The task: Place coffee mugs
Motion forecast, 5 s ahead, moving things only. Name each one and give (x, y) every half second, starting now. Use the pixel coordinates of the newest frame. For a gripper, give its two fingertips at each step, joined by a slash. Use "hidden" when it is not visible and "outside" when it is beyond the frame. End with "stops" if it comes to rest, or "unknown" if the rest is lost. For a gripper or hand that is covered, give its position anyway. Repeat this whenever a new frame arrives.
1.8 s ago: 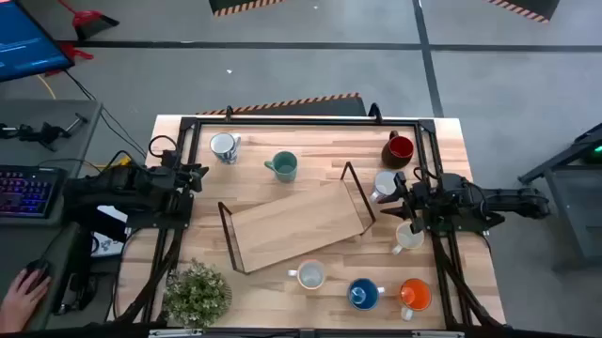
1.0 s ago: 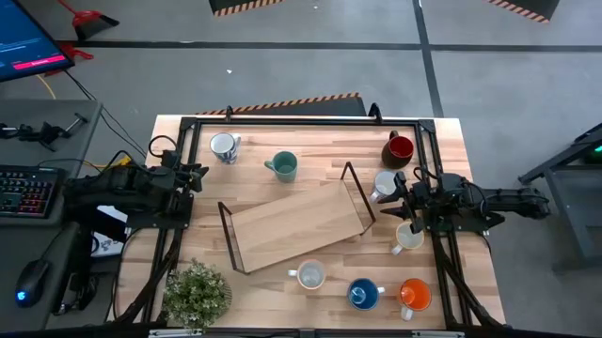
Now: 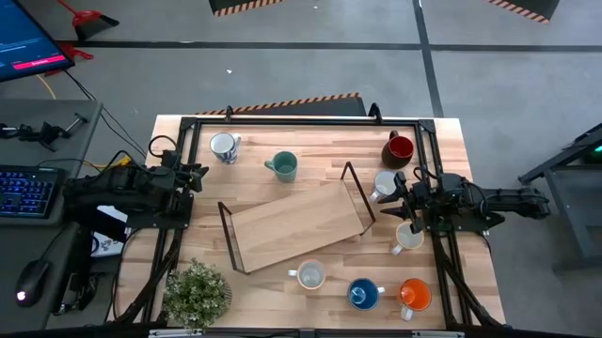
robot's left gripper: (201, 165)/(208, 168) (200, 163)/(206, 164) (202, 151)/(208, 154) (230, 180)/(230, 190) (234, 187)/(232, 198) (234, 187)/(232, 198) (234, 185)/(232, 195) (229, 166)/(229, 177) (232, 166)/(232, 178) (234, 166)/(233, 178) (239, 168)/(239, 179)
robot's right gripper: (380, 210)/(378, 203) (380, 210)/(378, 203) (380, 210)/(378, 203) (380, 210)/(378, 203) (380, 210)/(378, 203) (379, 207)/(377, 200) (378, 206)/(376, 200) (390, 189)/(387, 183) (391, 179)/(390, 172) (382, 171)/(383, 164) (389, 148)/(394, 143)

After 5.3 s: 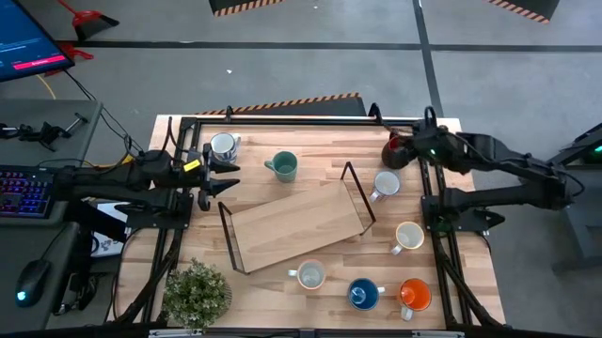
dark mug with red interior: (398, 150) (398, 150) (398, 150) (398, 150) (398, 150) (399, 149) (393, 144) (383, 123) (354, 113) (316, 139) (290, 153)
robot's left gripper: (241, 169)/(241, 180) (241, 169)/(241, 180) (241, 169)/(241, 180) (241, 169)/(241, 180) (241, 169)/(241, 180) (241, 169)/(241, 180) (241, 171)/(241, 182) (240, 169)/(240, 181) (240, 169)/(240, 180) (240, 169)/(240, 180) (228, 169)/(229, 180)
robot's right gripper: (396, 140)/(402, 137) (387, 145)/(392, 143) (389, 153)/(395, 151) (386, 152)/(392, 150) (383, 153)/(388, 150) (384, 153)/(388, 151) (378, 150)/(378, 150) (368, 132)/(369, 132) (342, 120)/(342, 120) (308, 150)/(308, 150) (283, 171)/(283, 171)

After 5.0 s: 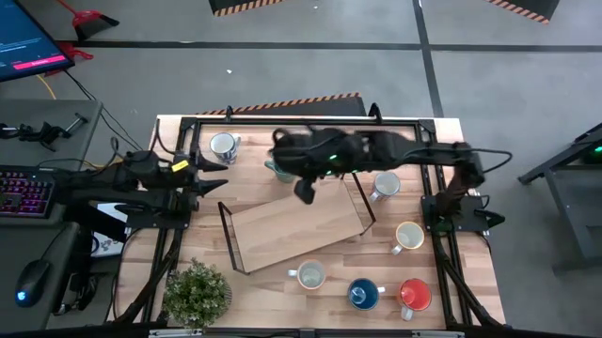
dark mug with red interior: (290, 153) (273, 183) (281, 194) (288, 202) (292, 209) (292, 212) (290, 213) (287, 214) stops
robot's left gripper: (228, 169)/(229, 180) (217, 168)/(216, 180) stops
robot's right gripper: (283, 171)/(283, 171) (264, 196)/(264, 196) (275, 205)/(275, 205) (280, 216)/(280, 216) (282, 221)/(282, 221) (281, 222)/(282, 222) (276, 222)/(278, 219) (272, 218)/(275, 215) (294, 200)/(295, 199) (309, 201)/(309, 200) (300, 204)/(301, 204)

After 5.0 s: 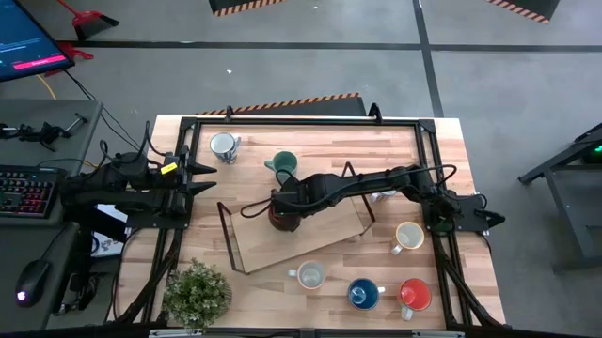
dark mug with red interior: (284, 215) (279, 217) (272, 219) (267, 220) (262, 220) (256, 221) (250, 220) (247, 220) stops
robot's right gripper: (300, 204)/(301, 204) (295, 207)/(296, 206) (291, 212)/(291, 212) (285, 214)/(285, 214) (280, 217)/(280, 216) (275, 224)/(275, 223) (268, 226)/(268, 226) (265, 227)/(265, 227) (270, 221)/(270, 220) (264, 222)/(264, 221) (261, 225)/(261, 225)

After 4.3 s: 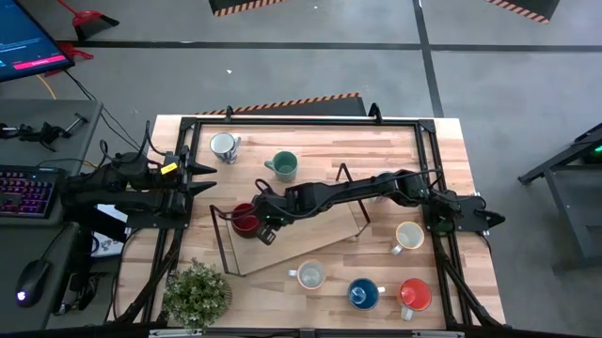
robot's left gripper: (218, 171)/(217, 182) (218, 171)/(217, 182) (218, 171)/(217, 182) (218, 172)/(218, 183) (218, 173)/(218, 183) (212, 150)/(217, 156) (208, 132)/(216, 139) (218, 127)/(226, 132) (223, 135)/(231, 139) (226, 137)/(234, 141) (229, 138)/(237, 143)
robot's right gripper: (267, 220)/(267, 220) (262, 224)/(262, 223) (263, 230)/(263, 229) (313, 193)/(313, 192) (370, 155)/(371, 154) (371, 184)/(371, 184) (367, 177)/(367, 176) (373, 174)/(374, 173) stops

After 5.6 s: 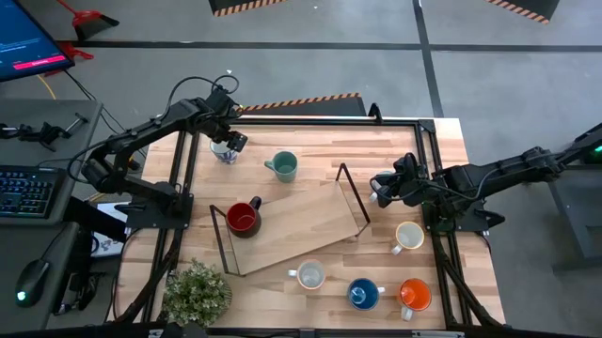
robot's left gripper: (229, 139)/(237, 143) (229, 139)/(238, 144) (230, 140)/(239, 145) (230, 142)/(240, 146) (225, 144)/(235, 149) (223, 151)/(232, 156) (227, 152)/(236, 157) (229, 154)/(237, 159) (233, 157)/(233, 157) (234, 156)/(234, 156) (237, 151)/(237, 151)

